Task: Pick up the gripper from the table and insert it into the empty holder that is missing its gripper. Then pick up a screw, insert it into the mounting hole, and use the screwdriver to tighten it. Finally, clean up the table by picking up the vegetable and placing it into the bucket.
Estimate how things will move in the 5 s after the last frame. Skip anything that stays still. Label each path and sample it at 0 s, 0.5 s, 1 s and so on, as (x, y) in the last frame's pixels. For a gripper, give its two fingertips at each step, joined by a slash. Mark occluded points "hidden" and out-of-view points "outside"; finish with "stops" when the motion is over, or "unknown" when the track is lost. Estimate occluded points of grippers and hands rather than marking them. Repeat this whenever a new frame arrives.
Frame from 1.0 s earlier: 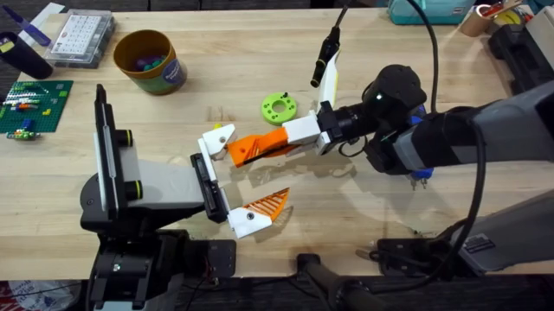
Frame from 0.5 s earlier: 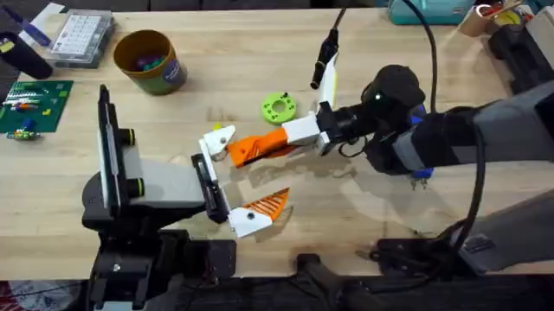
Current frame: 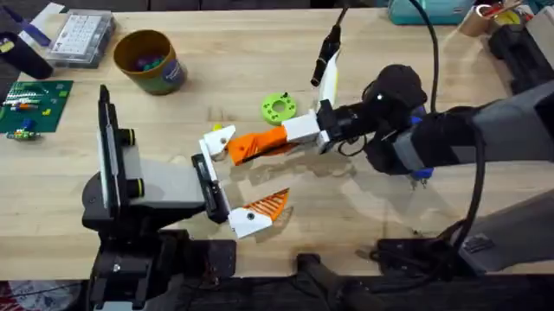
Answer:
orange gripper finger: (251, 148) (245, 150) (242, 145) (240, 141) (242, 145) (244, 150) (247, 155) (248, 156) (248, 156) (245, 153) (243, 150)
robot's left gripper: (268, 144)/(288, 191) (271, 149)/(290, 198) (269, 148)/(289, 195) (266, 144)/(287, 190) (263, 141)/(286, 186) (265, 143)/(287, 188) (274, 154)/(290, 204) (275, 155)/(290, 206) (275, 156)/(291, 207) (272, 151)/(290, 199) (270, 148)/(289, 196)
robot's right gripper: (260, 146)/(260, 146) (249, 149)/(249, 149) (244, 146)/(244, 146) (236, 140)/(236, 140) (232, 137)/(232, 137) (223, 147)/(229, 152) (219, 143)/(233, 154) (227, 138)/(241, 152) (254, 145)/(260, 155) (254, 148)/(260, 157) (258, 151)/(258, 152)

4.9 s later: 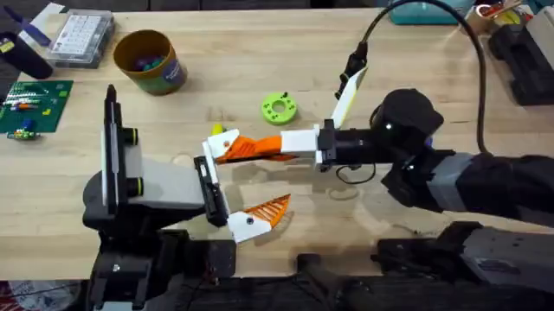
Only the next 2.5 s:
robot's right gripper: (257, 151)/(258, 151) (258, 147)/(258, 147) (256, 145)/(256, 145) (251, 141)/(251, 141) (250, 140)/(252, 142) (248, 140)/(254, 145)

